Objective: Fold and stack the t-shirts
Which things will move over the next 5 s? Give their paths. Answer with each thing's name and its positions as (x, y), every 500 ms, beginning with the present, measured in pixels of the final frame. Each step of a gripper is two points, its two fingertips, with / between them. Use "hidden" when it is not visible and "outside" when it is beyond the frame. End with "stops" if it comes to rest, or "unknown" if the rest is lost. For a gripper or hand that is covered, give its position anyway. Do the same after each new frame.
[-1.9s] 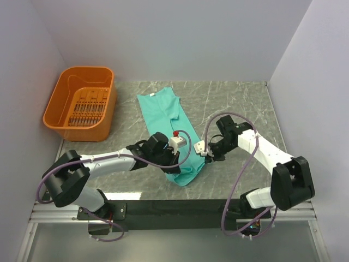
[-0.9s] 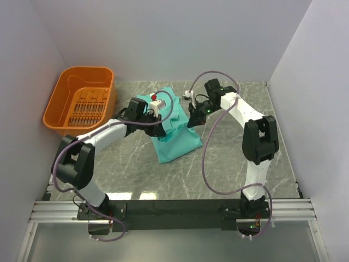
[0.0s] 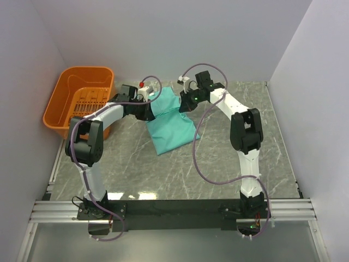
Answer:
teal t-shirt: (168, 120) (167, 117) (166, 116) (165, 115) (165, 115) (165, 115) (165, 115) (166, 125) (165, 127) (163, 128) (175, 141)
robot's left gripper: (155, 120)/(155, 120) (154, 117)/(154, 117) (140, 103)/(150, 103) (148, 118)/(159, 119) (152, 134)/(162, 144) (159, 139)/(163, 149) (161, 146)/(161, 146) (163, 157)/(163, 157) (163, 159)/(163, 159) (163, 159)/(163, 159) (171, 172)/(171, 172)
robot's right gripper: (179, 111)/(179, 111) (177, 107)/(177, 107) (174, 105)/(182, 102) (190, 122)/(196, 118) (203, 135)/(201, 122) (205, 136)/(202, 124) (203, 140)/(200, 129) (199, 145)/(195, 135) (198, 155)/(193, 145) (193, 146)/(193, 146) (204, 157)/(204, 157)

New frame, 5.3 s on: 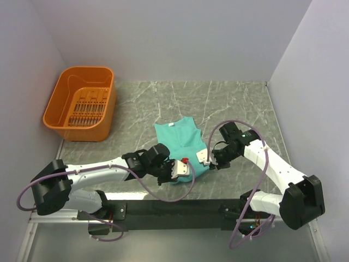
teal t-shirt: (183, 149) (182, 142) (178, 131) (177, 125) (176, 123) (174, 119) (173, 115) stops
robot's left gripper: (177, 181)/(177, 181) (168, 153)/(168, 153) (164, 128)/(164, 128) (164, 123)/(164, 123) (161, 119)/(161, 119) (155, 109)/(155, 109) (152, 105)/(152, 105) (149, 101)/(153, 105) (149, 91)/(158, 97) (160, 108)/(168, 108) (157, 113)/(164, 112)
robot's right gripper: (210, 169)/(210, 169) (201, 142)/(201, 142) (191, 123)/(191, 123) (191, 116)/(191, 116) (191, 113)/(191, 113) (184, 98)/(184, 98) (179, 95)/(179, 95) (178, 95)/(182, 93) (179, 96)/(181, 95) (177, 101)/(177, 101) (181, 100)/(182, 100)

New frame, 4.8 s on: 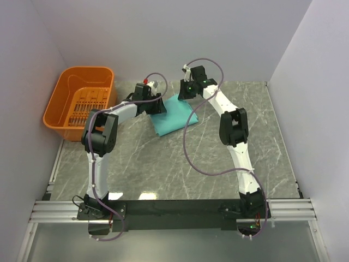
teal t-shirt: (171, 114) (171, 114) (171, 114) (171, 114) (184, 116) (223, 118) (244, 118) stops
robot's left gripper: (159, 112)/(166, 111) (151, 112)/(160, 111) (133, 94)/(149, 93) (120, 114)/(137, 114) (118, 129)/(134, 130) (121, 136)/(136, 138) (123, 138)/(137, 139) (121, 137)/(136, 135) (110, 136)/(127, 133) (101, 136)/(119, 132) (101, 135)/(119, 132)
robot's right gripper: (178, 99)/(179, 99) (186, 101)/(187, 101) (188, 106)/(197, 106) (184, 115)/(192, 115) (194, 119)/(194, 119) (240, 123)/(240, 123) (264, 119)/(271, 120) (265, 122)/(274, 120) (253, 127)/(273, 121) (258, 125)/(279, 129) (262, 130)/(282, 137)

